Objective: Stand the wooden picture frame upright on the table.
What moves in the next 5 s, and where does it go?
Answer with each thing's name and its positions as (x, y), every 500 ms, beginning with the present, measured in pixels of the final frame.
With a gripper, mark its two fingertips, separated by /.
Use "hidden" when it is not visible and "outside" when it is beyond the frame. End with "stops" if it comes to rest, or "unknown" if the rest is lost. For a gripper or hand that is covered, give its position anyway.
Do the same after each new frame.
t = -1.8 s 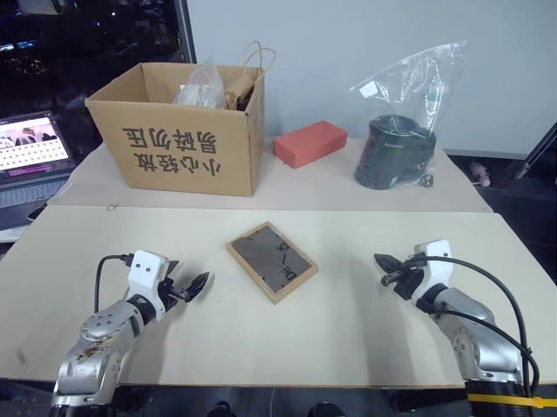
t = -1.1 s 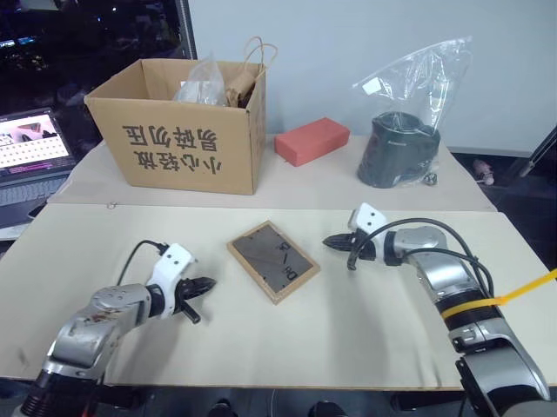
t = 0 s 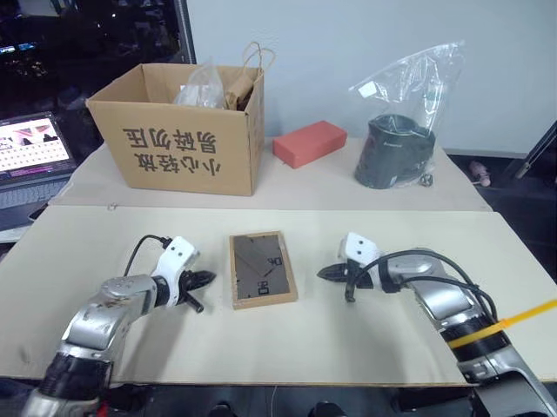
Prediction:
wooden picture frame: (262, 269) (267, 277) (270, 285) (270, 285) (272, 284) (264, 284) (258, 277) (275, 263) (285, 258) (276, 257) (267, 247)
left gripper: (217, 275)/(213, 273) (245, 273)/(241, 269) (234, 301)/(231, 299) (223, 275)/(218, 276) (248, 283)/(240, 288) (267, 294)/(260, 300) (262, 291)/(256, 297) (275, 284)/(268, 289) (285, 280)/(278, 285) (271, 278)/(264, 284) (264, 268)/(258, 274)
right gripper: (317, 275)/(319, 272) (295, 291)/(297, 288) (311, 281)/(313, 279) (321, 283)/(324, 280) (312, 290)/(315, 287) (301, 297)/(304, 293) (310, 282)/(312, 279) (299, 260)/(305, 242) (286, 260)/(295, 231) (301, 267)/(305, 229) (321, 247)/(333, 209)

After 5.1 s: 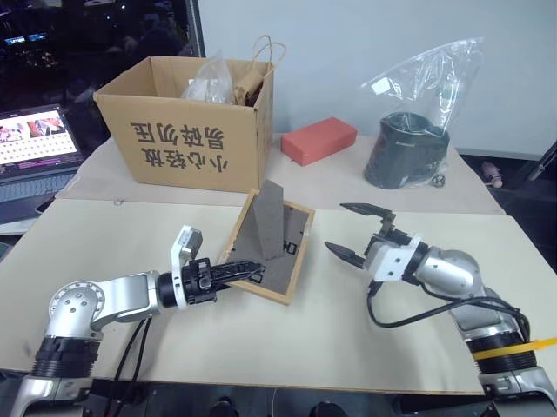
wooden picture frame: (265, 245) (273, 240) (273, 255) (301, 199) (342, 146) (336, 195) (336, 206) (319, 220) (305, 232) (301, 238) (311, 235)
left gripper: (263, 266)/(257, 272) (273, 262)/(266, 268) (278, 280)/(270, 286) (243, 268)/(235, 274) (217, 261)/(209, 266) (229, 269)/(218, 275) (233, 261)/(220, 260) stops
right gripper: (325, 242)/(339, 204) (303, 241)/(312, 215) (299, 246)/(303, 231) (319, 215)/(326, 201) (344, 184)/(352, 175) (337, 217)/(342, 216) (330, 233)/(336, 232) (317, 251)/(323, 249) (310, 264)/(316, 260) (309, 269)/(316, 262) (337, 289)/(351, 275)

